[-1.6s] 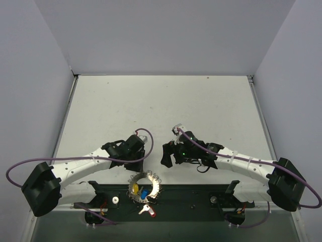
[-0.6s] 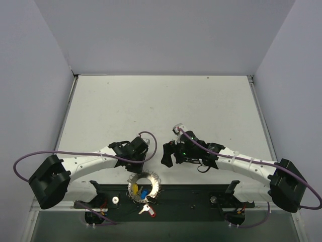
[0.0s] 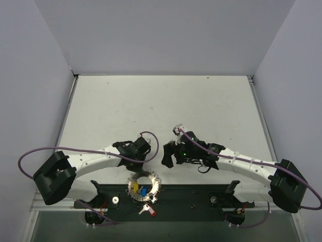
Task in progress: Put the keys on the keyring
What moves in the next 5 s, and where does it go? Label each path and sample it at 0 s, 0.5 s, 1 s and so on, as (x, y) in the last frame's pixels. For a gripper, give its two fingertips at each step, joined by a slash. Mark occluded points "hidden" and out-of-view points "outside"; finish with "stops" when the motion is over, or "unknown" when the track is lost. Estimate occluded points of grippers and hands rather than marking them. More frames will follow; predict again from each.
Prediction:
metal keyring disc with coloured keys: (144, 186) (149, 169) (153, 158) (156, 171) (155, 178) (155, 176) (156, 172) (160, 171) (165, 173) stops
robot's left gripper: (139, 171)/(139, 171) (141, 154)/(141, 154) (151, 154)/(151, 154) (155, 158)/(155, 158) (156, 159)/(156, 159) (155, 157)/(155, 157) (152, 151)/(154, 156) (152, 148)/(155, 156) (146, 143)/(156, 152) (150, 161)/(160, 168) (154, 163)/(164, 170)
robot's right gripper: (163, 161)/(174, 155) (163, 156)/(172, 147) (164, 156)/(166, 142) (158, 157)/(158, 151) (153, 156)/(153, 155) (153, 155)/(153, 155) (154, 156)/(154, 156) (154, 156)/(154, 156) (166, 151)/(173, 146) (176, 158)/(185, 155) (179, 170)/(185, 168)

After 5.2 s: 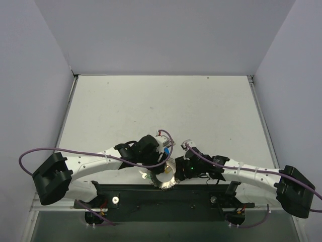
metal keyring disc with coloured keys: (164, 173) (164, 173) (163, 173) (162, 173) (162, 174) (161, 175) (159, 174) (170, 176) (167, 169) (159, 164) (165, 167)
robot's left gripper: (154, 163)/(164, 171) (154, 163)/(164, 171) (154, 163)/(164, 171) (154, 162)/(164, 170) (153, 161)/(163, 168) (159, 156)/(164, 167) (158, 153)/(161, 165) (161, 156)/(163, 164) (160, 152)/(162, 161) (160, 141)/(161, 150) (162, 142)/(162, 150)
robot's right gripper: (176, 175)/(183, 172) (177, 178)/(180, 176) (174, 178)/(176, 177) (173, 179)/(176, 178) (176, 179)/(176, 179) (166, 159)/(166, 159) (164, 162)/(164, 162) (164, 162)/(164, 162) (167, 157)/(167, 157) (167, 149)/(167, 149) (166, 147)/(166, 147)

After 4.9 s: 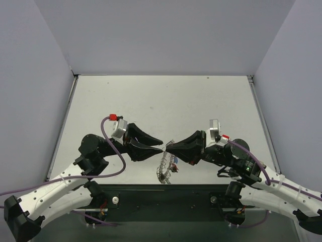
metal keyring disc with coloured keys: (165, 167) (161, 165) (161, 165) (164, 162) (165, 161) (163, 160) (164, 159) (166, 160) (165, 158) stops
robot's left gripper: (162, 142)/(162, 150) (164, 144)/(164, 149) (165, 146)/(165, 146) (165, 147)/(165, 147) (165, 144)/(165, 150) (166, 141)/(166, 148) (165, 139)/(165, 147) (168, 140)/(168, 146) (167, 140)/(167, 146) (169, 141)/(169, 144) (170, 141)/(169, 146)
robot's right gripper: (166, 147)/(166, 147) (166, 147)/(166, 147) (166, 145)/(166, 145) (164, 144)/(164, 144) (166, 145)/(166, 145) (167, 142)/(167, 142) stops

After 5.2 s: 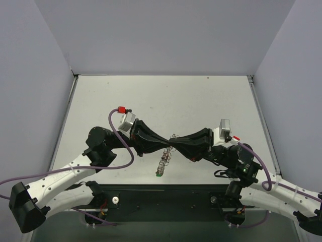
metal keyring disc with coloured keys: (166, 156) (168, 157) (157, 153) (147, 149) (137, 145) (137, 146) (135, 148) (138, 146) (145, 154) (145, 159) (151, 153)
key with black tag: hidden hidden hidden hidden (170, 144) (170, 144) (170, 144) hidden (162, 142) (165, 142) (161, 138)
robot's left gripper: (170, 143)/(170, 145) (170, 140)/(170, 140) (159, 138)/(159, 138) (135, 132)/(135, 132) (130, 135)/(130, 135) (131, 136)/(131, 136) (130, 136)/(130, 136) (132, 138)/(132, 138) (138, 146)/(138, 146) (141, 142)/(141, 142) (150, 145)/(150, 145)
robot's right gripper: (169, 140)/(169, 140) (170, 141)/(172, 135) (178, 132)/(189, 121) (174, 125)/(186, 124) (171, 137)/(177, 136) (171, 141)/(174, 140) (173, 140)/(173, 140) (168, 134)/(168, 134) (165, 139)/(165, 139) (167, 139)/(167, 139) (159, 135)/(159, 135)

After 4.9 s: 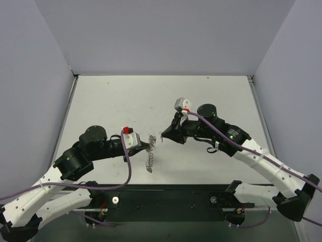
metal keyring disc with coloured keys: (151, 153) (154, 153) (150, 157) (147, 152) (152, 153) (149, 155) (147, 152) (149, 155) (146, 158) (146, 158) (146, 156)
key with black tag: (162, 137) (155, 142) (154, 138) (155, 144) (154, 146) (152, 147) (153, 148) (154, 151) (151, 153) (150, 154) (150, 156)
robot's left gripper: (150, 145)/(150, 145) (151, 142)/(151, 142) (149, 139)/(149, 139) (143, 136)/(143, 136) (147, 141)/(147, 141) (148, 142)/(148, 142) (145, 142)/(145, 142) (144, 146)/(144, 146) (144, 148)/(144, 148) (144, 150)/(144, 150) (144, 146)/(144, 146)
robot's right gripper: (162, 134)/(162, 134) (155, 139)/(155, 139) (153, 142)/(153, 142) (156, 142)/(156, 142) (154, 143)/(154, 143) (152, 143)/(152, 143) (153, 142)/(153, 142) (154, 145)/(154, 145) (152, 149)/(152, 149) (149, 149)/(149, 149) (149, 152)/(149, 152)

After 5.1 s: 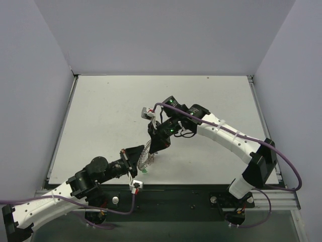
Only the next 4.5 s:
metal keyring disc with coloured keys: (145, 155) (145, 156) (151, 151) (160, 158) (164, 162) stops
key with black tag: (150, 156) (150, 154) (161, 151) (169, 149) (175, 148) (187, 145) stops
robot's left gripper: (144, 146)/(144, 146) (144, 146)/(144, 146) (148, 144)/(148, 144) (148, 143)/(152, 150) (132, 138)/(148, 146) (141, 151)/(156, 155) (145, 150)/(159, 155) (142, 146)/(157, 150) (139, 143)/(154, 147) (139, 143)/(153, 146)
robot's right gripper: (149, 151)/(149, 151) (148, 149)/(148, 149) (157, 147)/(157, 147) (172, 147)/(172, 147) (175, 146)/(175, 146) (191, 141)/(191, 141) (191, 145)/(200, 145) (174, 139)/(180, 139) (166, 139)/(170, 139) (167, 144)/(169, 144)

